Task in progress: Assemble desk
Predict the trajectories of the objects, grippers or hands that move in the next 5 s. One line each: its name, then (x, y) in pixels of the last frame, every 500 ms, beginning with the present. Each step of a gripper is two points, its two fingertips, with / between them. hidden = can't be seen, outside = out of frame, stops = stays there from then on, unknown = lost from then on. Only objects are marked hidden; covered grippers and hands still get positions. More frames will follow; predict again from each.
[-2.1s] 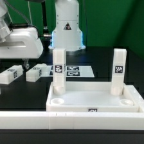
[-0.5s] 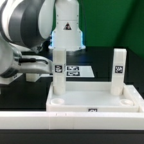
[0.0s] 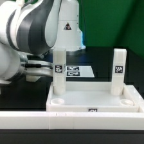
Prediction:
white desk leg: (36, 72) (36, 72) (36, 72) (30, 66) (26, 64) (23, 66) (20, 66) (20, 63) (18, 63) (35, 61) (59, 59)
gripper: (24, 72)/(42, 73) (26, 72)/(40, 73) (29, 72)/(37, 73) (23, 66)/(31, 65) (16, 64)/(25, 63) (15, 59)/(25, 58) (12, 59)/(22, 58) (12, 51)/(24, 50) (12, 48)/(25, 49) (36, 44)/(49, 44) (52, 40)/(66, 40)

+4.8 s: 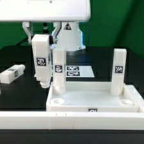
white desk leg: (42, 60) (83, 58) (85, 61) (104, 63) (122, 65) (130, 71) (132, 75) (131, 77) (131, 79) stops
gripper: (38, 43)/(51, 43) (77, 41)/(91, 41) (76, 42)/(90, 42) (108, 45)/(122, 45) (121, 49)/(135, 49) (123, 53)/(137, 52) (126, 58)/(139, 58) (126, 60)/(139, 60) (126, 62)/(138, 62) (126, 62)/(139, 62) (116, 61)/outside

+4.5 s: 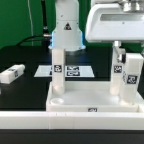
white desk leg: (131, 79) (131, 79) (131, 79) (131, 79) (131, 79) (131, 79) (131, 79) (129, 79) (127, 79) (129, 79) (129, 79)
gripper: (126, 62)/(139, 62) (116, 61)/outside (118, 52)/outside (114, 56)/(143, 56) (116, 58)/outside (124, 61)/outside (129, 61)/(142, 62) (125, 60)/(138, 62) (122, 61)/(132, 63) (128, 60)/(134, 63) (126, 60)/(137, 65)

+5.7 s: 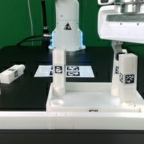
gripper: (121, 61)/outside (118, 62)/outside (116, 63)/outside (116, 64)/(143, 64) (122, 64)/(136, 64) (121, 64)/(135, 65) (123, 64)/(134, 66) (124, 64)/(134, 67) (115, 64)/(143, 67) (114, 64)/outside (113, 64)/outside

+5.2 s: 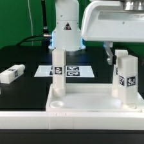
white desk leg: (128, 81) (126, 81) (127, 81) (129, 82) (130, 82) (130, 82) (131, 83) (131, 83) (131, 83) (131, 83) (129, 83)
white desk top: (92, 101) (89, 99) (89, 100) (92, 101) (92, 101) (92, 101) (92, 101) (92, 101) (92, 101) (92, 101) (90, 101)
gripper: (116, 64)/(141, 64) (122, 63)/(136, 64) (121, 64)/(135, 64) (121, 64)/(133, 65) (124, 63)/(132, 65) (128, 63)/(134, 65) (126, 64)/outside (122, 66)/outside (115, 67)/outside (113, 68)/outside (121, 68)/(135, 69)

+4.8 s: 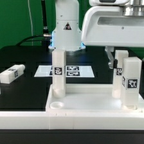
white desk leg: (131, 83) (127, 83) (126, 83) (128, 83) (130, 83) (131, 83) (131, 83) (131, 83) (131, 83) (130, 83) (128, 83)
white desk top: (92, 101) (88, 100) (88, 101) (91, 101) (92, 101) (92, 101) (92, 101) (92, 101) (92, 101) (91, 101) (89, 101)
white desk leg: (59, 71) (56, 70) (55, 70) (58, 71) stops
white desk leg: (120, 71) (117, 71) (116, 71) (119, 71) (120, 72) (120, 72) (120, 72) (120, 72) (120, 72) (120, 72) (119, 72)
gripper: (116, 68)/(140, 69) (121, 68)/(135, 69) (121, 68)/(135, 70) (124, 68)/(136, 71) (128, 68)/(135, 71) (127, 68)/(136, 72) (122, 67)/outside (119, 68)/outside (115, 70)/outside (114, 70)/outside (123, 71)/(137, 71)

